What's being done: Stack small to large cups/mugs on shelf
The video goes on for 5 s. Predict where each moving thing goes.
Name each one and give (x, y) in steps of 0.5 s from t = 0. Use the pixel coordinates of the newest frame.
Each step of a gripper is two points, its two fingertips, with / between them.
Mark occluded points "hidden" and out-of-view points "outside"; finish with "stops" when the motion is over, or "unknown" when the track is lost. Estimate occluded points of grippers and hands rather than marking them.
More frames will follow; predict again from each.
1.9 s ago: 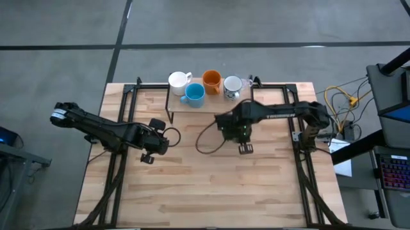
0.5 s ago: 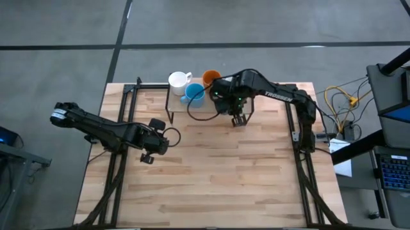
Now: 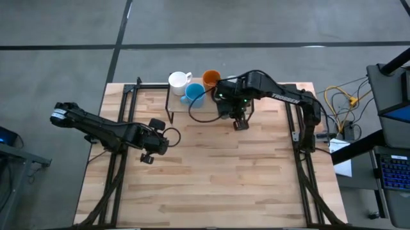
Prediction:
dark green mug: (227, 109) (230, 113) (235, 110) (239, 107) (244, 104) stops
robot's left gripper: (162, 140)/(161, 143) (162, 140)/(161, 143) (163, 140)/(162, 144) (163, 140)/(162, 144) (163, 140)/(162, 144) (164, 141)/(163, 144) (164, 141)/(163, 144) (164, 141)/(163, 144) (163, 141)/(163, 144) (164, 140)/(163, 143) (159, 110)/(160, 113)
robot's right gripper: (231, 116)/(231, 116) (234, 121)/(234, 121) (241, 118)/(241, 118) (246, 114)/(246, 114) (246, 112)/(246, 112) (246, 111)/(246, 111) (246, 110)/(246, 110) (246, 110)/(247, 109) (243, 106)/(244, 102) (239, 98)/(240, 93) (255, 92)/(257, 87)

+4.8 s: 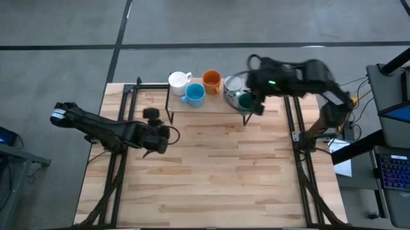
robot's left gripper: (165, 124)/(165, 127) (143, 100)/(145, 103) (131, 113)/(131, 117) (131, 129)/(130, 132) (133, 138)/(131, 142) (132, 138)/(131, 141) (132, 138)/(131, 142) (134, 123)/(134, 127) (134, 122)/(134, 125) (146, 120)/(146, 124) (158, 131)/(158, 134)
robot's right gripper: (243, 90)/(245, 84) (279, 92)/(281, 87) (270, 118)/(271, 113) (269, 133)/(268, 128) (260, 149)/(259, 145) (259, 152)/(258, 150) (262, 151)/(261, 149) (258, 143)/(258, 141) stops

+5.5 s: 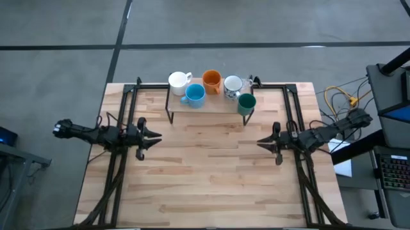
robot's left gripper: (163, 137)/(163, 140) (160, 122)/(162, 125) (152, 114)/(154, 117) (155, 119)/(156, 123) (161, 132)/(162, 135) (162, 135)/(162, 138) (161, 130)/(161, 133) (158, 122)/(159, 125) (155, 115)/(157, 117) (157, 115)/(159, 118) (163, 134)/(162, 137)
robot's right gripper: (257, 144)/(257, 142) (258, 128)/(259, 127) (261, 122)/(262, 120) (260, 132)/(260, 129) (259, 144)/(259, 142) (259, 148)/(259, 147) (260, 142)/(260, 142) (261, 133)/(261, 133) (260, 121)/(260, 120) stops

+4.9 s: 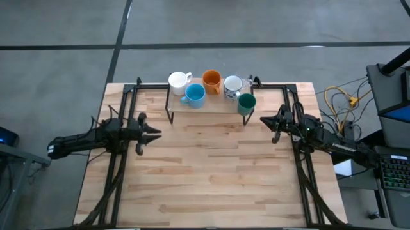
robot's left gripper: (163, 131)/(163, 134) (162, 130)/(162, 133) (163, 129)/(163, 132) (160, 118)/(161, 120) stops

